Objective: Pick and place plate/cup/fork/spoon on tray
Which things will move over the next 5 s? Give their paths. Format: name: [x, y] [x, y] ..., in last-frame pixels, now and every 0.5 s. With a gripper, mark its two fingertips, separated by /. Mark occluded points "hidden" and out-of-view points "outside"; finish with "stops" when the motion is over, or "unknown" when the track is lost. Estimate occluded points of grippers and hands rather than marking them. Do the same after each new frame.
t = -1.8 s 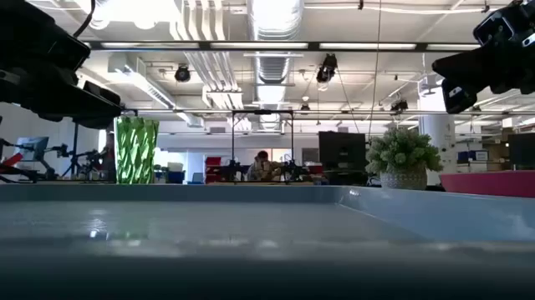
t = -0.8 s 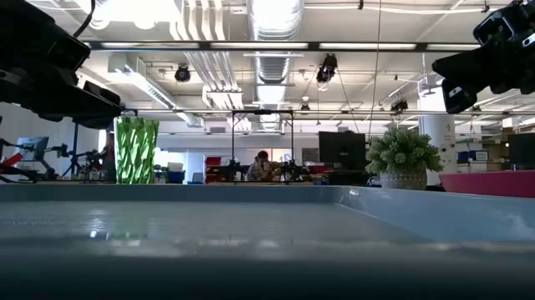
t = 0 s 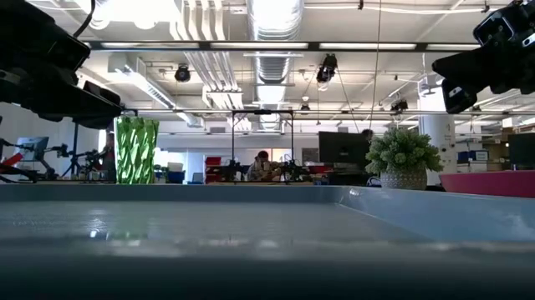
robot's left gripper: [116, 120]/[109, 118] [116, 120]/[109, 118] [120, 120]/[114, 120] [122, 120]/[116, 121] [123, 120]/[117, 122] [127, 121]/[123, 119] [134, 111]/[132, 105] [140, 85]/[138, 79] [144, 58]/[141, 51] outside outside
robot's right gripper: [435, 89]/[434, 89] [434, 89]/[434, 89] [423, 91]/[423, 91] [421, 89]/[421, 89] [421, 89]/[421, 89] [421, 89]/[421, 89] [420, 90]/[420, 90] [420, 90]/[420, 90] [420, 87]/[420, 87] outside outside

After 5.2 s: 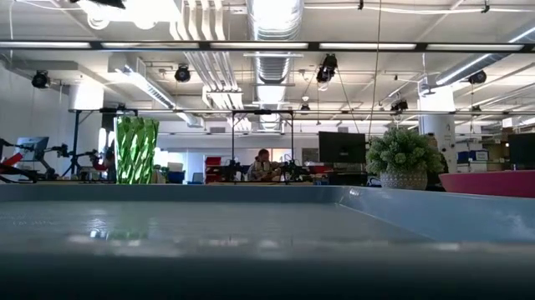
robot's left gripper: [130, 14]/[131, 7] [122, 60]/[123, 61] [119, 61]/[120, 60] [118, 45]/[120, 43] [117, 44]/[119, 41] [123, 47]/[126, 44] [129, 45]/[132, 40] stops
robot's right gripper: outside outside outside [436, 58]/[440, 66] [499, 131]/[497, 134] [514, 180]/[506, 184] [494, 185]/[483, 188] [461, 164]/[450, 168] [473, 168]/[462, 175] [475, 181]/[464, 187] [479, 213]/[462, 217]

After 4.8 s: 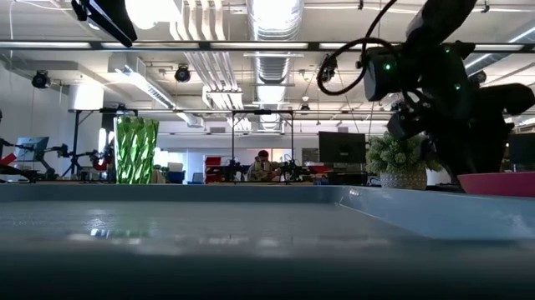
red plate: [533, 185] [522, 172] [451, 162] [328, 37] [301, 71] [193, 159] [171, 177] [166, 171] [163, 168] [166, 168] [216, 168]
gray-blue tray: [242, 229] [242, 229] [232, 229] [232, 229] [232, 229] [232, 229] [232, 229] [232, 229] [232, 229] [234, 229] [244, 229]
robot's left gripper: [131, 45]/[134, 39] [130, 44]/[134, 39] [130, 45]/[134, 39] [130, 45]/[133, 40] [127, 45]/[130, 39] [122, 45]/[125, 40] [118, 47]/[121, 42] stops
robot's right gripper: [477, 204]/[462, 208] [466, 212]/[461, 213] [408, 163]/[408, 163] [327, 87]/[327, 87] [270, 141]/[270, 141] [197, 150]/[197, 150] [185, 182]/[185, 182] [184, 178]/[185, 180] [214, 140]/[215, 142] [301, 212]/[301, 212] [347, 213]/[347, 213]

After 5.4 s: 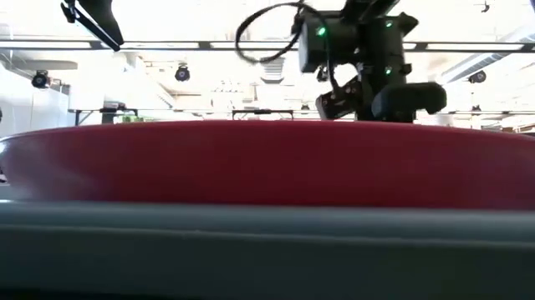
red plate: [280, 168] [280, 168] [280, 168] [340, 169] [384, 170] [386, 170] [386, 170] [401, 171] [419, 172] [413, 173] [401, 174]
gray-blue tray: [255, 229] [255, 229] [255, 229] [261, 227] [267, 225] [267, 225] [267, 225] [270, 225] stops
robot's left gripper: [119, 49]/[121, 44] [119, 49]/[122, 43] [119, 49]/[122, 44] [121, 47]/[124, 42] [122, 47]/[125, 42] [123, 49]/[126, 43] [123, 49]/[126, 43] [123, 49]/[126, 43] [123, 48]/[126, 43] [129, 48]/[132, 44] [140, 42]/[143, 41]
robot's right gripper: [382, 193]/[382, 193] [370, 166]/[370, 166] [400, 203]/[400, 203] [440, 220]/[440, 220] [464, 190]/[464, 190] [490, 125]/[490, 125] outside outside outside outside [435, 59]/[435, 60]

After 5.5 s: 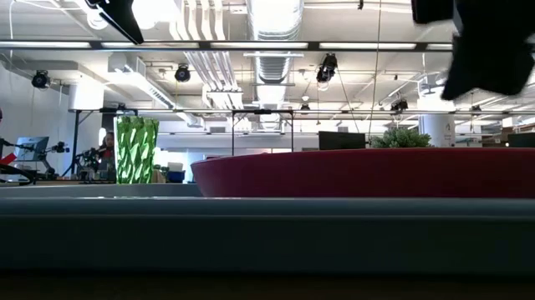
red plate: [389, 175] [393, 175] [398, 174] [403, 174] [409, 174] [414, 173] stops
robot's left gripper: [138, 42]/[141, 42] [138, 42]/[141, 41] [138, 42]/[141, 41] [137, 42]/[141, 41] [137, 42]/[141, 41] [137, 42]/[141, 41] [148, 47]/[150, 50] [129, 73]/[133, 71] [136, 97]/[137, 93] [139, 117]/[138, 116] [133, 126]/[133, 125]
robot's right gripper: [445, 117]/[445, 117] outside outside outside outside outside [392, 37]/[392, 37] outside outside stops

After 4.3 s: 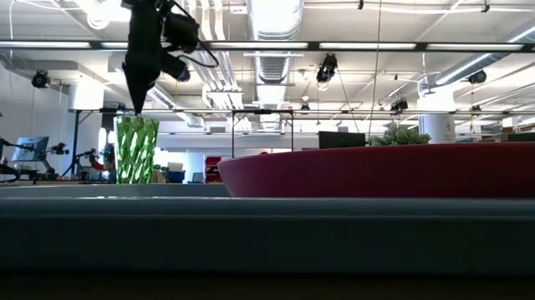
green translucent cup: [135, 151] [135, 151] [132, 150] [134, 123] [147, 85] [161, 94] [171, 120] [170, 126] [177, 132] stops
robot's left gripper: [138, 112]/[138, 110] [138, 122]/[138, 121] [122, 133]/[122, 132] [127, 112]/[127, 112] [135, 38]/[135, 38] [145, 62]/[145, 62] [170, 74]/[170, 74] [170, 74]/[170, 74] [167, 97]/[167, 97] [163, 95]/[163, 95] [174, 90]/[174, 90]

